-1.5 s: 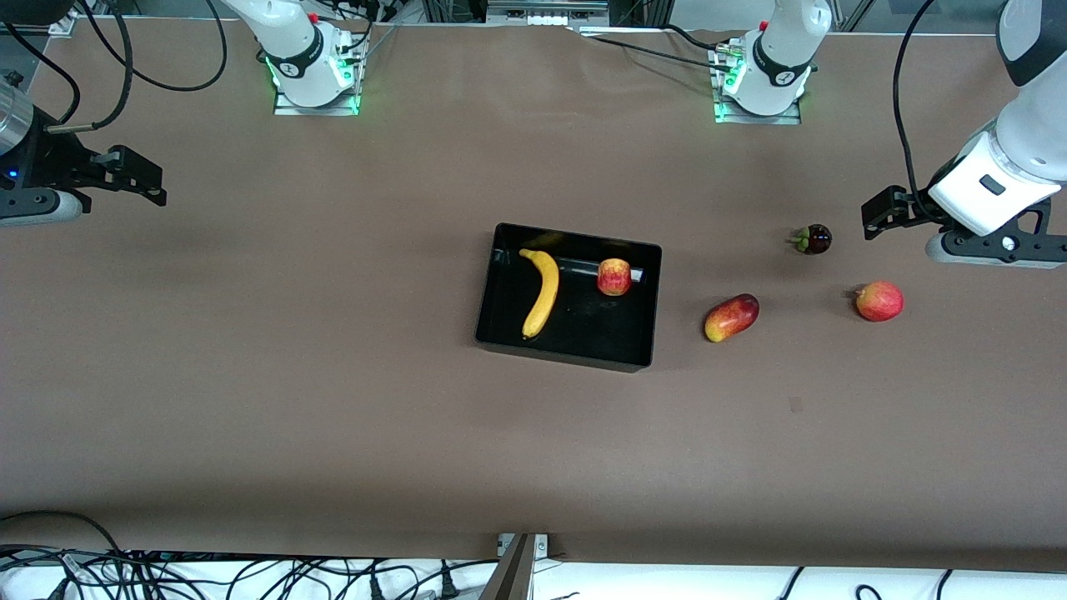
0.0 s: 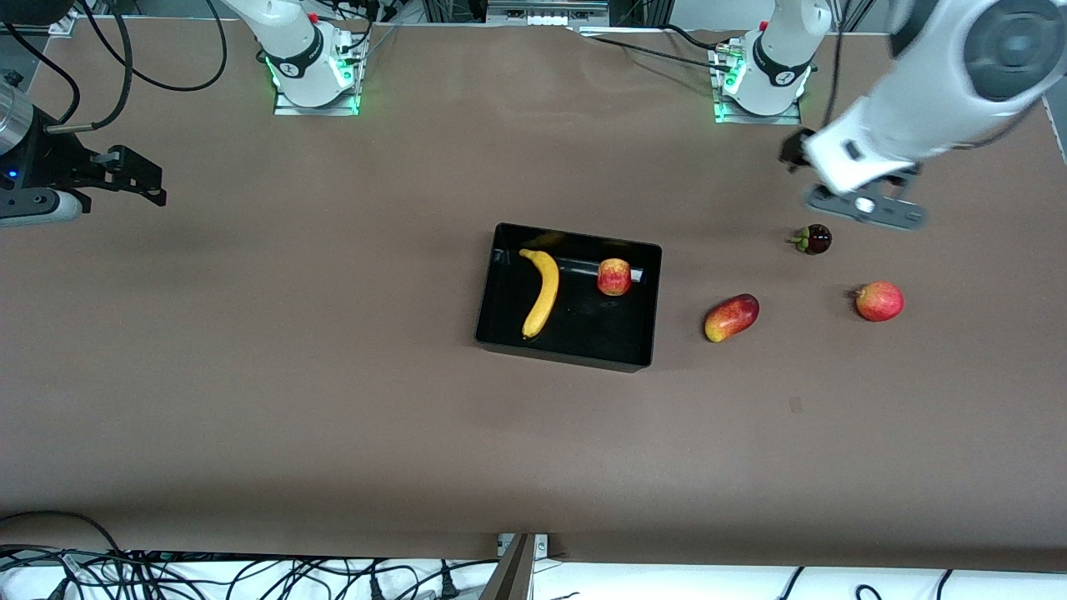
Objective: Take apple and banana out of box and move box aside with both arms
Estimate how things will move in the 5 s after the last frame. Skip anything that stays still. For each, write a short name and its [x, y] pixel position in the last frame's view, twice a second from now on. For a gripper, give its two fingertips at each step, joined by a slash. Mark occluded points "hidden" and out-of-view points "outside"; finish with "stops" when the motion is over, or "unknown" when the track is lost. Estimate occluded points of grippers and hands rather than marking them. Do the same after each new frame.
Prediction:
red-yellow apple: [614, 277] [614, 277] [614, 277] [614, 277] [613, 277] [612, 280] [645, 280] [710, 276] [770, 252] [774, 244] [754, 252]
robot's left gripper: [793, 167]/[857, 181] [711, 215]/[767, 229] [621, 267]/[672, 263] [594, 280]/[639, 273] [591, 286]/[634, 281] [595, 283]/[628, 280] [598, 294]/[629, 291] [669, 288]/[707, 285] [776, 262]/[813, 268] [753, 247]/[786, 254] [733, 243]/[766, 250]

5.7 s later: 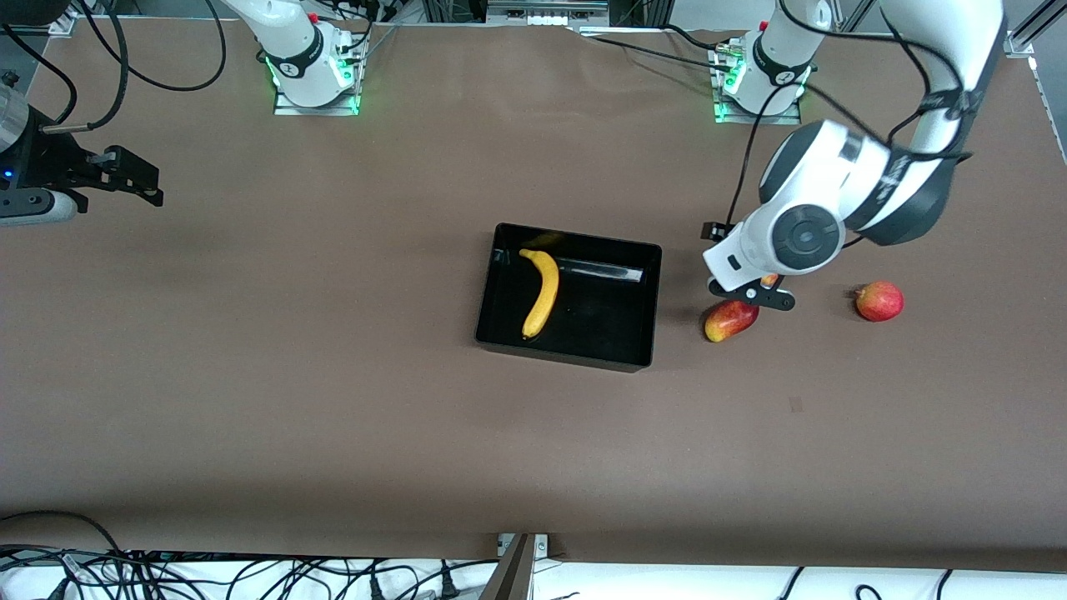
yellow banana: [542, 292] [542, 292] [542, 292] [542, 292] [554, 292] [575, 293] [643, 295] [789, 299] [836, 320] [816, 326] [814, 327]
robot's left gripper: [718, 236]/[769, 245] [638, 264]/[687, 267] [550, 280]/[594, 278] [531, 293]/[573, 296] [535, 304]/[557, 304] [557, 306]/[574, 306] [626, 298]/[645, 295] [777, 306]/[795, 313] [828, 333]/[844, 342] [809, 328]/[842, 349] [861, 274]/[916, 304]

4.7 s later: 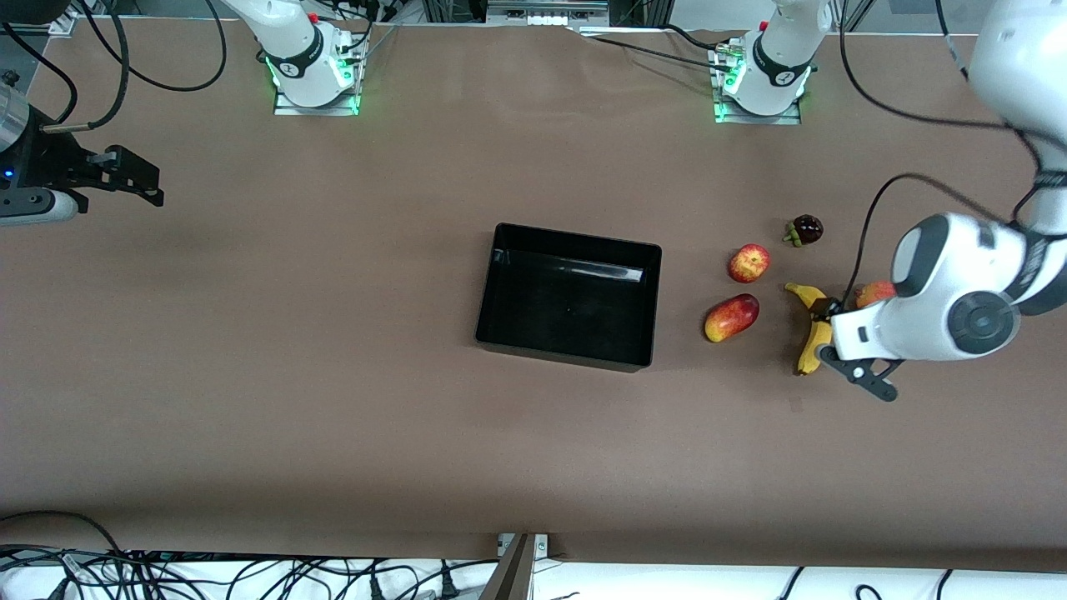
black box: [568, 297] [568, 297] [568, 297] [568, 297] [568, 297] [568, 297] [568, 297] [547, 308] [440, 308] [350, 304] [324, 302]
robot's left gripper: [817, 318]/[859, 346] [893, 255]/[952, 286] [889, 232]/[958, 241] [891, 224]/[960, 227] [885, 245]/[952, 247] [895, 254]/[964, 257] stops
robot's right gripper: [89, 205]/[158, 200] [88, 206]/[157, 201] [106, 213]/[172, 206] [276, 235]/[333, 222] [378, 257]/[429, 250] [457, 262]/[501, 273] [482, 262]/[503, 268] [477, 276]/[479, 277] [354, 297]/[357, 297] [244, 292]/[246, 292] [230, 286]/[233, 285]

